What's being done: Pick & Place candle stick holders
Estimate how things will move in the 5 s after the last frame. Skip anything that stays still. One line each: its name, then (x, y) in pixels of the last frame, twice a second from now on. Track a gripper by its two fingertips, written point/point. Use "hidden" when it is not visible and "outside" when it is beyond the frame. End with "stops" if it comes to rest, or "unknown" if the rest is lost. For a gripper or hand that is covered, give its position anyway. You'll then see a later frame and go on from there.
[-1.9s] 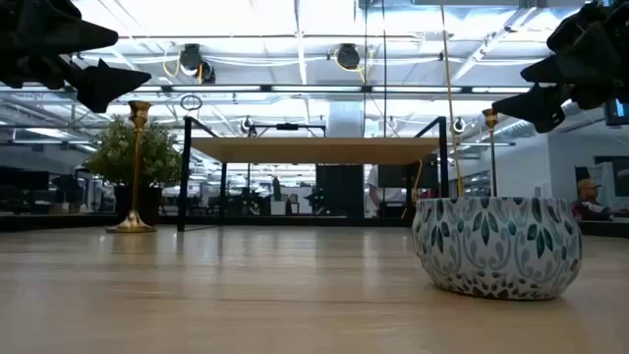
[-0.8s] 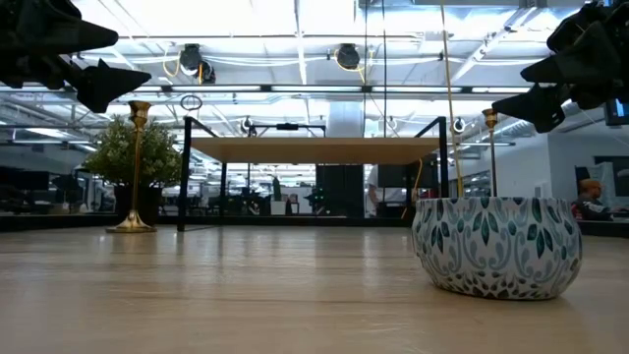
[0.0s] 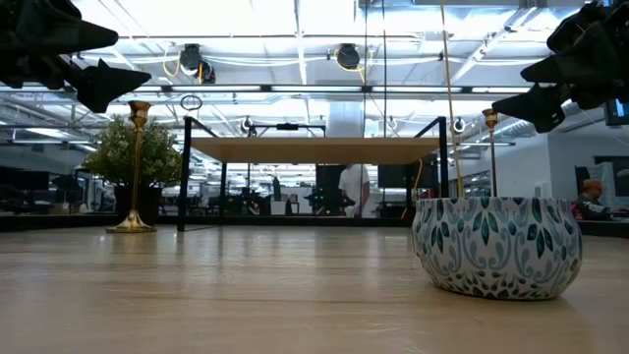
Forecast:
robot's left gripper: (148, 75)/(116, 40) (149, 76)/(119, 42) (149, 76)/(121, 41) (149, 54)/(119, 4) stops
robot's right gripper: (516, 75)/(493, 108) (514, 70)/(494, 110) outside/(486, 47) outside/(496, 28) outside/(496, 11) outside/(515, 4) (474, 2)/(507, 1) (471, 13)/(505, 8) (486, 46)/(522, 44) (484, 92)/(520, 92) (474, 110)/(506, 109)

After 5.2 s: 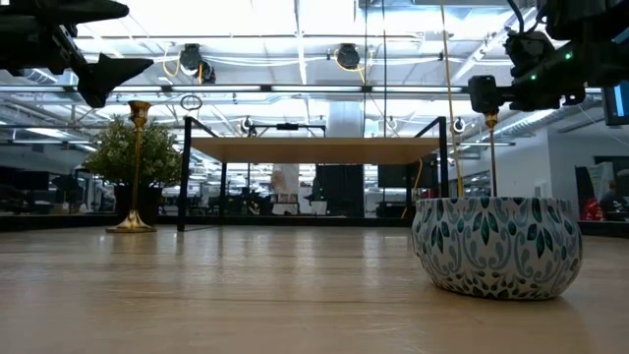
slender brass candlestick holder: (493, 170) (493, 170) (493, 170) (493, 170) (493, 170) (493, 170) (492, 170) (491, 169) (482, 161) (477, 129) (463, 85)
robot's left gripper: (151, 60)/(128, 13) (152, 65)/(134, 19) (152, 67)/(138, 22) (152, 66)/(138, 22) (152, 67)/(139, 23) (152, 67)/(139, 23) (152, 67)/(139, 23) (152, 67)/(139, 23) (152, 67)/(139, 23) (152, 67)/(139, 20) (152, 60)/(135, 7)
robot's right gripper: (476, 112)/(509, 110) (477, 115)/(509, 117) (476, 127)/(508, 129) (471, 127)/(503, 132) (470, 119)/(500, 124) (469, 115)/(493, 119) (471, 119)/(494, 122) (475, 120)/(489, 122) (478, 111)/(487, 113) (480, 85)/(489, 87) (462, 33)/(470, 34)

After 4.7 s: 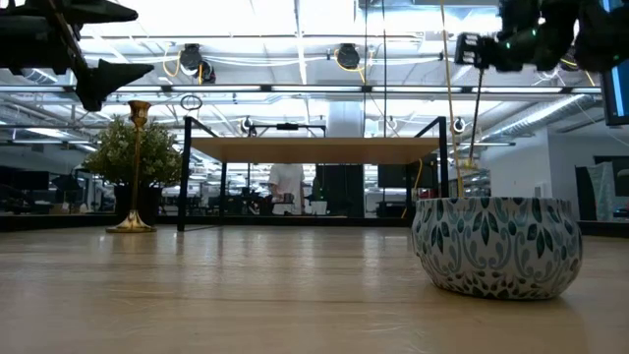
slender brass candlestick holder: (476, 113) (455, 66) (405, 39) (359, 30) (333, 25) (320, 20) (314, 16) (314, 14) (315, 13) stops
robot's left gripper: (152, 64)/(137, 15) (151, 59)/(135, 3) (151, 58)/(137, 2) (149, 61)/(141, 9) (148, 56)/(138, 3) (161, 16)/outside outside outside (295, 0)/outside (301, 3)/outside outside
robot's right gripper: (475, 62)/(483, 63) (454, 15)/(462, 17) outside outside outside outside outside outside outside outside outside

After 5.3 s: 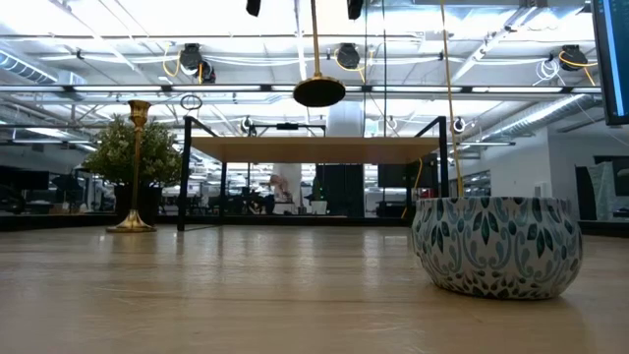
slender brass candlestick holder: (313, 8) (313, 8) (310, 11) (302, 22) (281, 42) (254, 72) (250, 88) (248, 92) stops
robot's left gripper: outside outside outside outside (284, 7)/(287, 6) (261, 36)/(264, 35) (254, 58)/(257, 57) (253, 63)/(257, 62) stops

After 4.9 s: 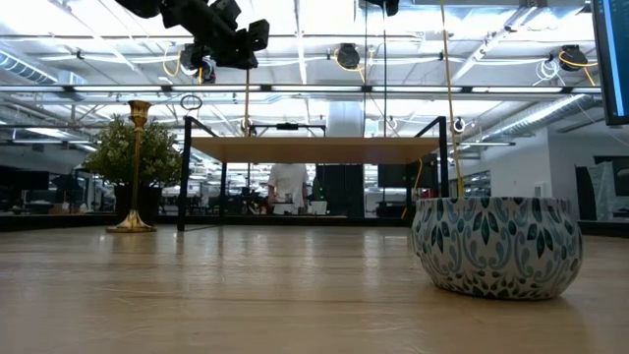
robot's left gripper: (251, 64)/(257, 63) (249, 64)/(255, 63) (250, 65)/(256, 64) (245, 65)/(262, 62) (240, 56)/(260, 52) (231, 23)/(251, 13) outside (166, 47)/(183, 26) (126, 86)/(151, 75) (124, 105)/(150, 99) (114, 110)/(140, 107)

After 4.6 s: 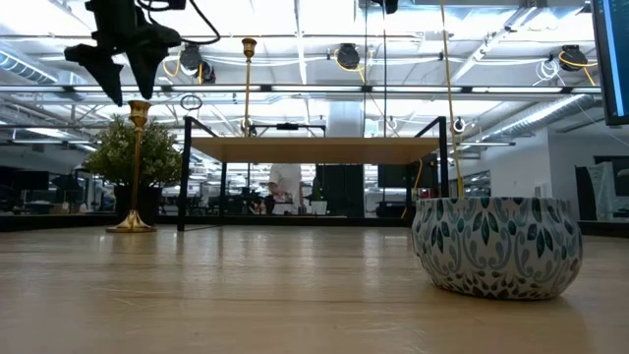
brass candlestick holder: (136, 167) (136, 167) (137, 167) (137, 167) (138, 167) (140, 167) (132, 165) (118, 161) (121, 144) (135, 119) (180, 58)
robot's left gripper: (124, 108)/(150, 103) (113, 110)/(139, 107) (118, 116)/(144, 113) (128, 115)/(141, 113) (134, 114)/(137, 114) (136, 114)/(137, 114) (131, 106)/(132, 106) (129, 103)/(129, 102) (128, 93)/(128, 93) (143, 60)/(143, 60) outside

